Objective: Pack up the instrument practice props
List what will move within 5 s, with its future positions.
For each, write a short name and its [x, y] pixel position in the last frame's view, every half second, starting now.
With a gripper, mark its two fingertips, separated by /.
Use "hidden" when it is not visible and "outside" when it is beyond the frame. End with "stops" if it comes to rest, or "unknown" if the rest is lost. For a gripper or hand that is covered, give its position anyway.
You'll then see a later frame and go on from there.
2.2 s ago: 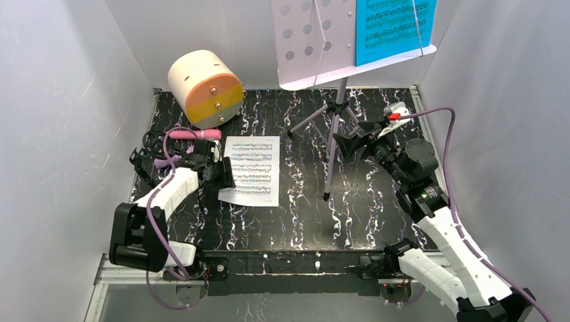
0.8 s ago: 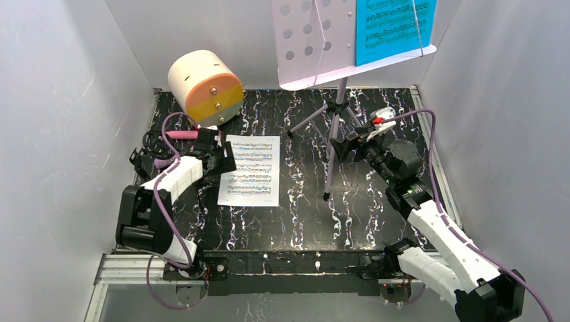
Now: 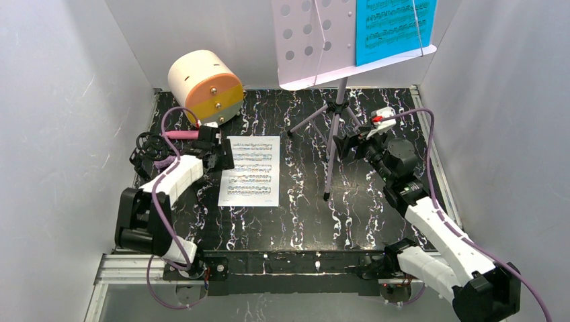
lilac tripod music stand: [347, 60] [347, 60] [347, 60] [347, 60] [352, 57] [362, 54] [365, 57] [367, 59] [360, 59] stops
blue sheet music: [395, 26] [395, 26] [395, 26] [394, 25] [399, 26] [409, 29] [410, 34] [412, 37] [401, 37] stops
robot's left gripper: [210, 169]/[228, 165] [227, 159]/[248, 161] [225, 158]/[248, 161] [226, 158]/[250, 162] [225, 160]/[249, 163] [224, 160]/[248, 163] [223, 160]/[247, 163] [222, 160]/[247, 163] [226, 159]/[250, 161] [231, 160]/[253, 165] [239, 158]/[260, 165]
robot's right gripper: [335, 135]/[360, 128] [335, 121]/[357, 112] [325, 101]/[343, 88] [329, 93]/[333, 90] [334, 88]/[339, 86] [351, 84]/[357, 84] [350, 86]/[357, 88] [348, 88]/[355, 90] [341, 86]/[349, 89] [326, 99]/[353, 104] [353, 126]/[377, 125]

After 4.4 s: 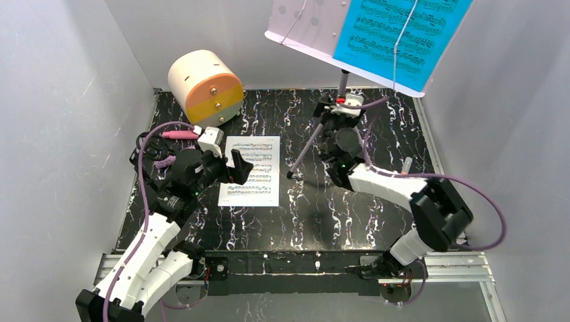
lilac tripod music stand: [359, 60] [359, 60] [359, 60] [359, 60] [359, 60] [370, 63] stops
robot's left gripper: [230, 160]/[253, 164] [238, 158]/[259, 164] [240, 161]/[260, 170] [242, 162]/[261, 171] [242, 163]/[261, 172] [242, 163]/[261, 172] [245, 153]/[264, 160] [263, 122]/[281, 128] [313, 108]/[332, 119] [350, 82]/[369, 93] [375, 73]/[391, 80]
robot's right gripper: [327, 93]/[351, 99] [347, 125]/[373, 124] [341, 138]/[358, 132] [332, 131]/[344, 124] [333, 123]/[339, 120] [340, 128]/[344, 126] [347, 127]/[369, 122] [377, 125]/[404, 131] [417, 115]/[450, 122] [410, 91]/[445, 91] [399, 69]/[432, 69]

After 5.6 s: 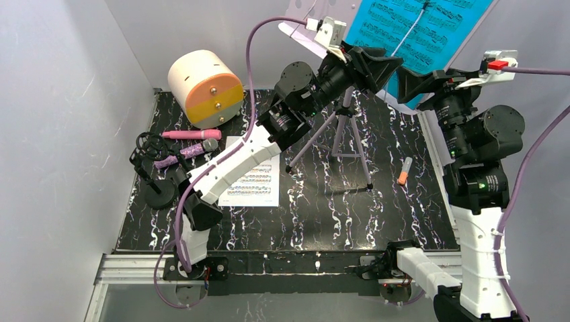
blue sheet music: [411, 43] [412, 42] [417, 41] [424, 44] [432, 47] [458, 55] [482, 67] [480, 111] [447, 171] [395, 173] [377, 175]
robot's left gripper: [388, 51]/[401, 57] [397, 47]/[401, 49] [401, 49]/[401, 49] [399, 48]/[399, 48] [398, 45]/[398, 46] [396, 44]/[397, 44] [396, 46]/[399, 48] [384, 56]/[399, 67] [363, 81]/[382, 106] [325, 136]/[340, 165] [340, 167]/[348, 199]
robot's right gripper: [401, 67]/[434, 67] [405, 60]/[437, 61] [423, 62]/[449, 65] [446, 68]/[461, 71] [455, 75]/[455, 75] [478, 87]/[478, 87] [503, 121]/[503, 121] [488, 156]/[488, 156] [444, 163]/[444, 163] [400, 165]/[400, 165] [387, 161]/[387, 161]

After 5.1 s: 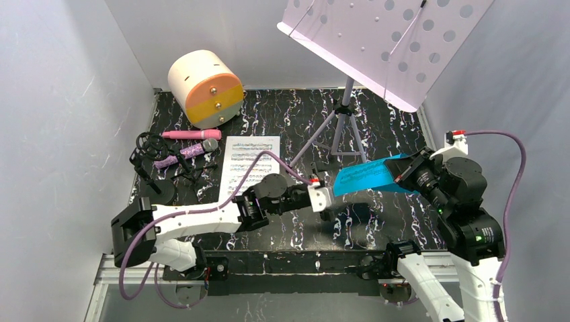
blue sheet music: [374, 175] [371, 176] [370, 177] [362, 180] [335, 179] [304, 164] [267, 150] [261, 123] [247, 145] [247, 168] [251, 168]
robot's left gripper: [343, 170]/[351, 201] [359, 180]/[366, 204] [365, 168]/[372, 180] [359, 177]/[359, 177] [334, 170]/[334, 170] [290, 146]/[290, 146] [261, 124]/[261, 124] [261, 105]/[261, 105] [251, 152]/[251, 152] [253, 187]/[253, 187] [257, 187]/[257, 187]
robot's right gripper: [386, 161]/[386, 161] [384, 163]/[384, 163] [384, 164]/[384, 164] [381, 163]/[387, 167] [380, 158]/[399, 165] [382, 157]/[406, 164] [377, 160]/[402, 166] [379, 160]/[405, 166] [379, 162]/[405, 168] [376, 165]/[402, 170] [373, 167]/[399, 172]

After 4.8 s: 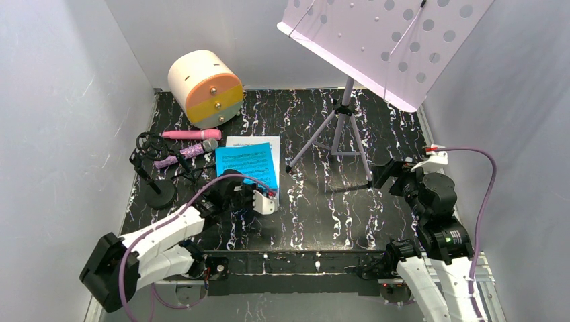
robot's left gripper: [254, 188]/[254, 188] [264, 186]/[264, 186] [262, 185]/[262, 185] [259, 186]/[259, 186] [261, 186]/[261, 186] [254, 187]/[253, 195] [247, 185]/[245, 203] [260, 174]/[274, 190] [268, 183]/[287, 191] [260, 185]/[279, 193] [260, 182]/[282, 191]
robot's right gripper: [373, 167]/[399, 171] [373, 168]/[398, 173] [372, 167]/[397, 172] [371, 170]/[396, 174] [370, 170]/[395, 175] [370, 170]/[394, 174] [370, 169]/[394, 173] [366, 168]/[390, 172] [365, 169]/[389, 172] [364, 168]/[388, 172] [359, 164]/[382, 168]

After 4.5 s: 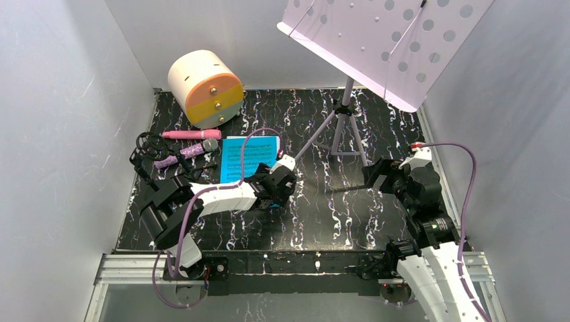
lilac tripod music stand: [371, 61] [371, 61] [371, 61] [371, 61] [371, 61] [375, 62] [367, 61] [359, 60] stops
robot's left gripper: [260, 185]/[279, 193] [261, 181]/[283, 190] [287, 152]/[306, 159] [302, 144]/[316, 156] [308, 151]/[313, 159] [310, 153]/[311, 155] [316, 168]/[318, 169] [323, 173]/[325, 175] [329, 180]/[331, 182] [321, 182]/[333, 193] [291, 153]/[305, 161]
robot's right gripper: [364, 168]/[387, 172] [358, 163]/[381, 167] [349, 146]/[371, 148] [347, 147]/[369, 150] [343, 162]/[361, 169] [341, 161]/[358, 170] [343, 154]/[362, 163] [340, 149]/[357, 155] [338, 153]/[356, 158] [344, 148]/[362, 151] [348, 136]/[368, 129]

